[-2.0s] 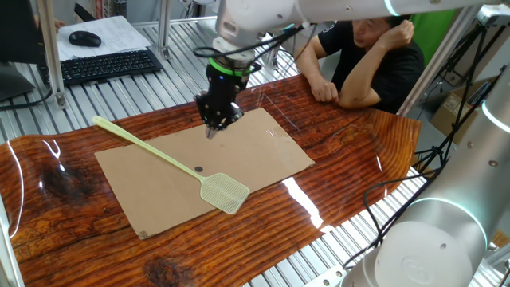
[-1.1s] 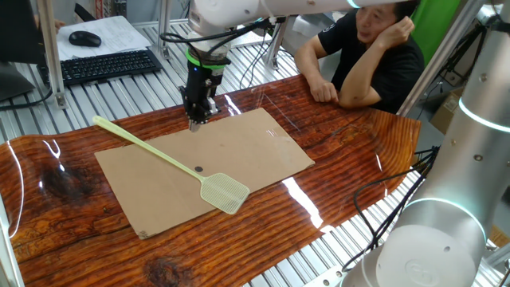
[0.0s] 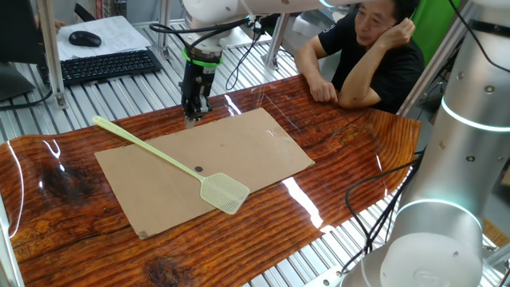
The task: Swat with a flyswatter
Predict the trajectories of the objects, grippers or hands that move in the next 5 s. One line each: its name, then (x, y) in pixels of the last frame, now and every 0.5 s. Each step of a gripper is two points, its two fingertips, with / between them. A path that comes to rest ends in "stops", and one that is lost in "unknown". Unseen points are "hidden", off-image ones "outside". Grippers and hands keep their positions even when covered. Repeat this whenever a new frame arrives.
gripper: (189, 126)/(189, 126) (189, 126)/(189, 126) (189, 125)/(189, 125) (189, 126)/(189, 126) (188, 125)/(188, 125) (187, 126)/(187, 126) (176, 122)/(176, 126) (174, 125)/(174, 130) (172, 127)/(173, 132) (170, 129)/(171, 134) (169, 133)/(170, 138)

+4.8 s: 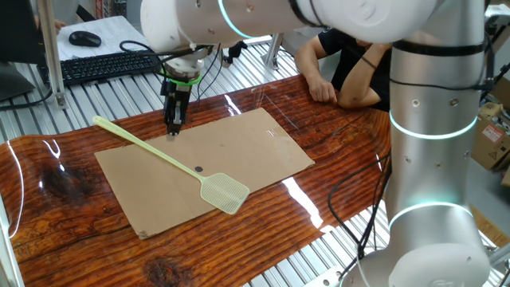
gripper: (170, 132)/(170, 137) (169, 136)/(169, 141) (169, 137)/(169, 145) (169, 137)/(169, 147) (169, 139)/(168, 149) (166, 142)/(165, 152) (165, 144)/(164, 154) stops

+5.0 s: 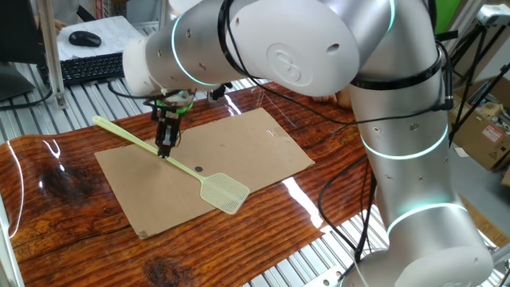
light green flyswatter: (175, 164) (175, 164) (175, 164) (171, 160) (167, 156) (167, 156) (167, 156) (167, 155) (165, 151) (161, 132) (158, 123)
gripper: (164, 145)/(163, 155) (163, 145)/(162, 155) (164, 146)/(162, 156) (162, 145)/(160, 155) (160, 146)/(159, 153) (160, 146)/(159, 153) (160, 146)/(160, 153) (160, 146)/(160, 153) (158, 143)/(158, 145) (154, 123)/(155, 125) (153, 120)/(154, 121)

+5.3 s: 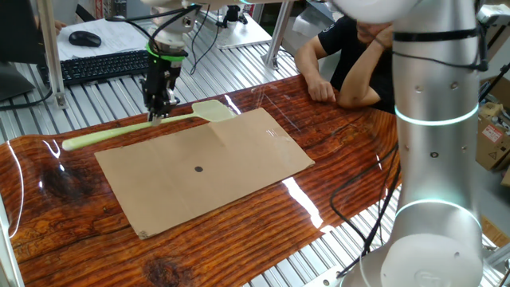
light green flyswatter: (158, 122) (160, 125) (164, 135) (169, 142) (175, 151) (182, 160) (187, 169) (192, 175) (192, 179) (190, 180) (188, 181)
gripper: (153, 121)/(155, 123) (154, 125)/(157, 127) (157, 135)/(160, 136) (163, 144)/(166, 146) (169, 154)/(173, 155) (178, 166)/(181, 167) (181, 176)/(185, 177) (186, 185)/(190, 186) (186, 188)/(189, 189) (185, 191)/(189, 192) (184, 192)/(187, 193)

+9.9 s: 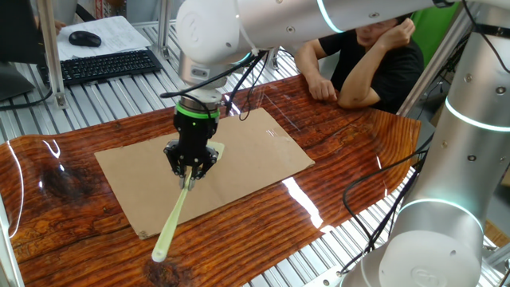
light green flyswatter: (189, 178) (189, 178) (189, 178) (189, 178) (189, 180) (190, 181) (190, 177) (192, 177) (189, 179) (186, 187) (182, 198)
gripper: (185, 187)/(188, 188) (184, 188)/(188, 188) (184, 187)/(188, 188) (184, 187)/(188, 188) (186, 190)/(190, 191) (186, 191)/(190, 192) (186, 186)/(189, 187) (187, 186)/(190, 187) (186, 187)/(190, 188) (183, 192)/(186, 194) (178, 202)/(182, 203)

